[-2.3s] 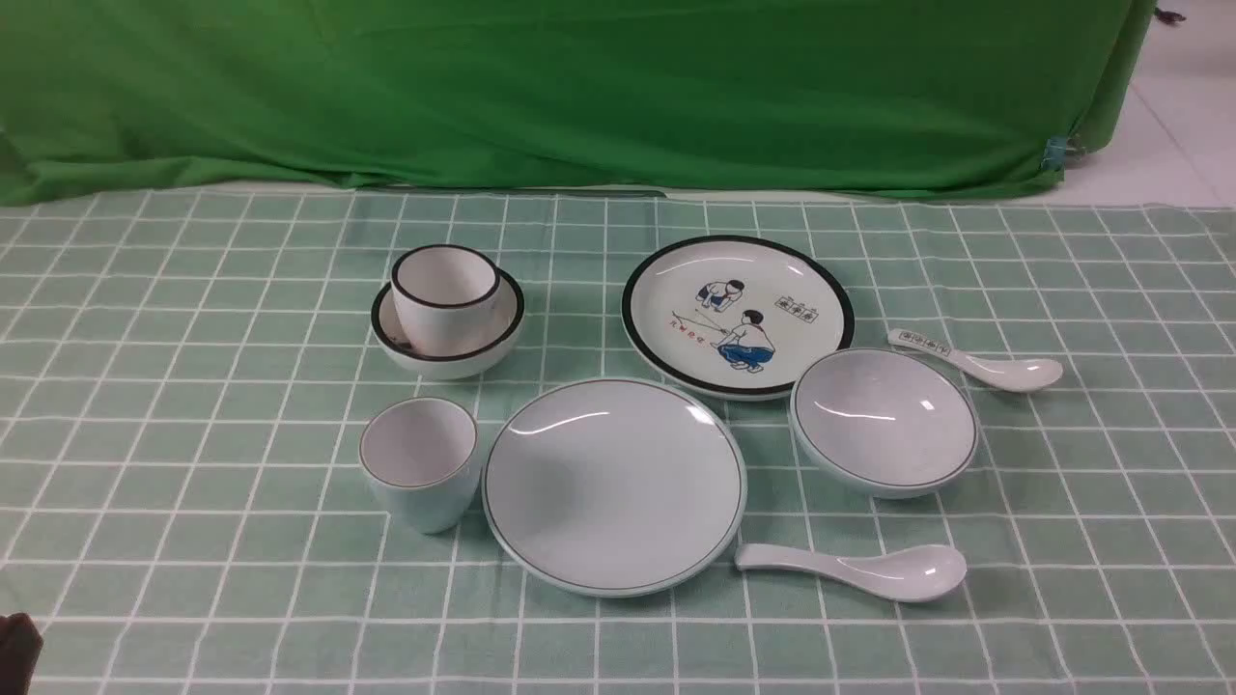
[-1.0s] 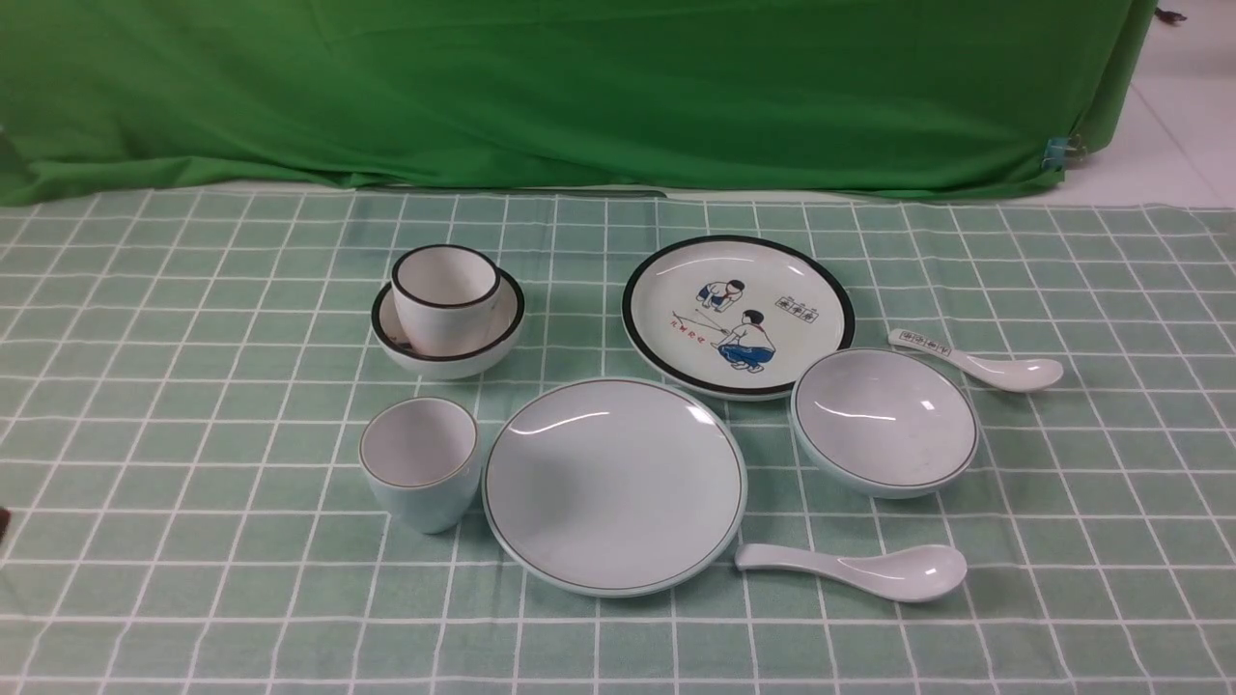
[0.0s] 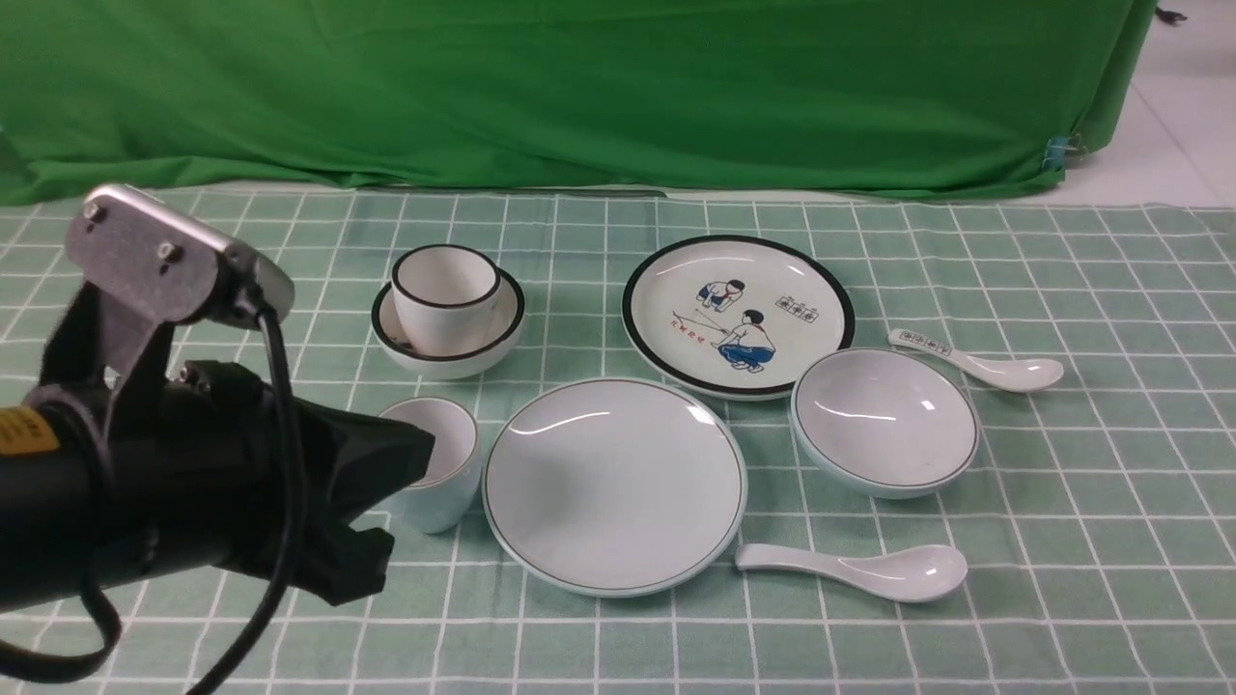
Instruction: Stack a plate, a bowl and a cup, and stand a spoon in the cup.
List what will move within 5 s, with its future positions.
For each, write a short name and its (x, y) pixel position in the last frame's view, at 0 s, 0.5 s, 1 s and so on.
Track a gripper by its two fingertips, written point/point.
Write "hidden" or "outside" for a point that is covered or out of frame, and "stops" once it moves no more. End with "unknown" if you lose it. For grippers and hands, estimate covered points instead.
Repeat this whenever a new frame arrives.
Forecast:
pale blue bowl: (884, 423) (884, 423) (884, 423) (884, 423) (884, 423) (873, 409) (768, 421) (638, 453) (630, 468) (626, 477) (626, 477)
robot's left gripper: (412, 451)/(415, 453) (387, 463)/(390, 465) (387, 467)/(390, 469) (304, 527)/(306, 531) (279, 601)/(282, 605) (280, 617)/(282, 622) (275, 616)/(278, 620) (274, 615)/(277, 619) (350, 631)/(352, 634) (429, 483)/(436, 493) (423, 473)/(449, 515)
robot's right gripper: outside outside outside (885, 462)/(928, 426) (790, 455)/(827, 420) (815, 461)/(828, 446) (599, 490)/(606, 479) (571, 523)/(589, 495) (615, 511)/(652, 455) (904, 569)/(910, 557) outside/(1062, 692)

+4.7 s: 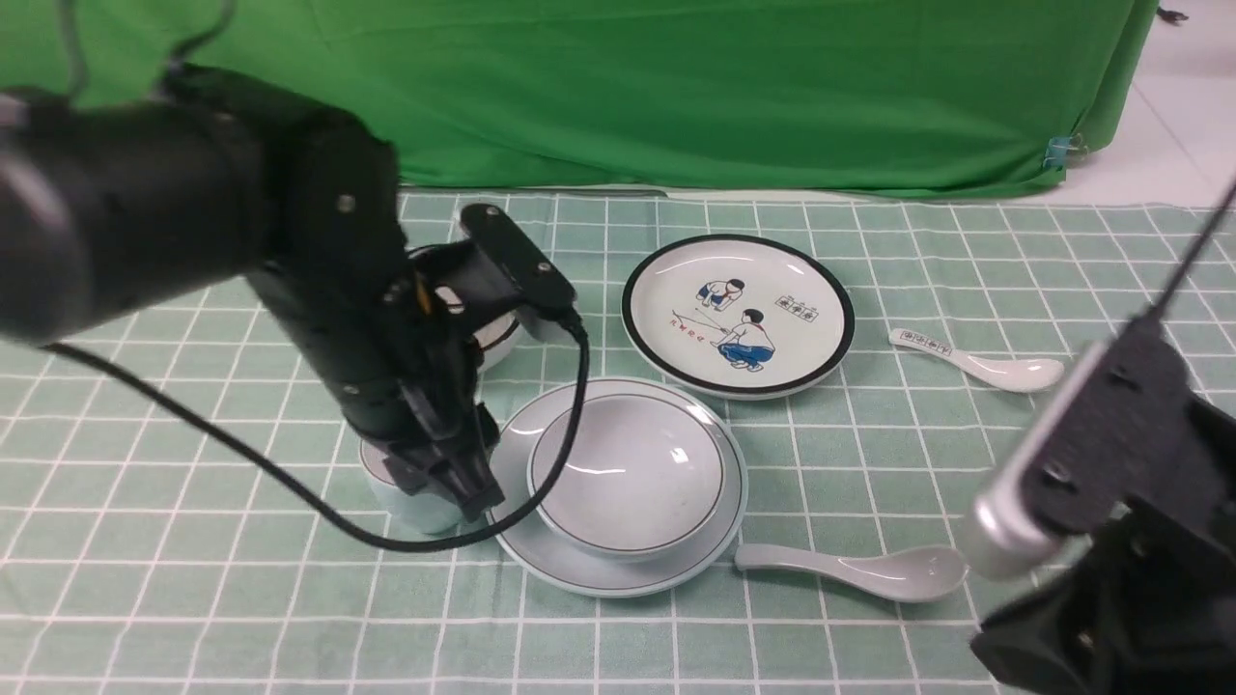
pale blue cup: (419, 463) (397, 475) (467, 469) (560, 459) (623, 452) (631, 456) stops
plain white spoon: (857, 571) (857, 571) (857, 571) (857, 571) (857, 571) (857, 571) (857, 571) (856, 583) (845, 567) (725, 363) (614, 349)
robot's left gripper: (443, 452)/(464, 486) (437, 504)/(446, 517) (575, 402)/(578, 406) (645, 486)/(648, 490) (646, 480)/(653, 495) (664, 359)/(706, 408) (448, 383)/(449, 384) (291, 562)/(293, 564) (292, 564)/(294, 566) (287, 555)/(288, 558) (280, 542)/(281, 545)
robot's right gripper: (983, 639)/(991, 625) outside/(1077, 693) outside/(1077, 689) outside/(1080, 685) outside/(1081, 683) (978, 669)/(1013, 615) (875, 600)/(892, 550) (791, 602)/(803, 545) (826, 598)/(832, 577) (696, 281)/(721, 267) (581, 300)/(605, 285)

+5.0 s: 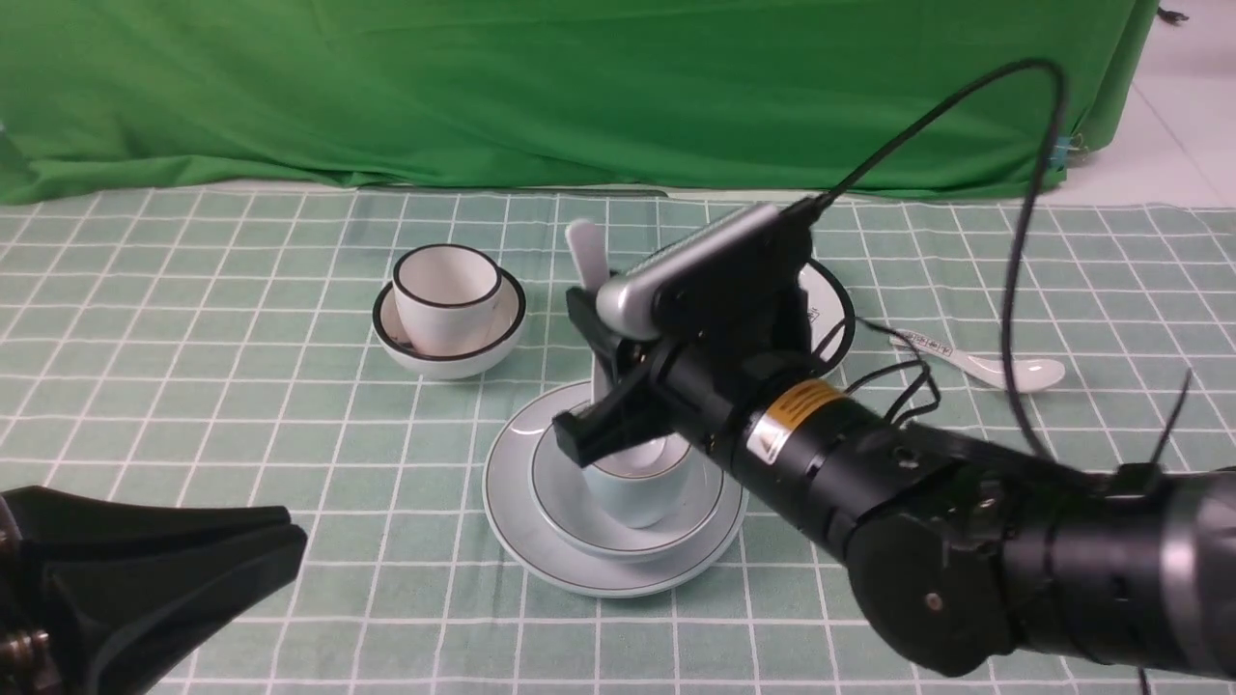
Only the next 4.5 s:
plain white spoon: (614, 349) (630, 382) (618, 398) stops
robot's left gripper: (280, 542)/(281, 545) (280, 539)/(281, 541) (280, 537)/(281, 539) (185, 555)/(187, 558) (273, 678)/(275, 680) outside outside outside outside (78, 649)/(80, 649)
robot's right gripper: (581, 300)/(605, 285) (607, 340)/(630, 327) (584, 368)/(641, 334) (767, 491)/(774, 483) (940, 655)/(947, 643) (1117, 565)/(1120, 563) outside outside outside outside

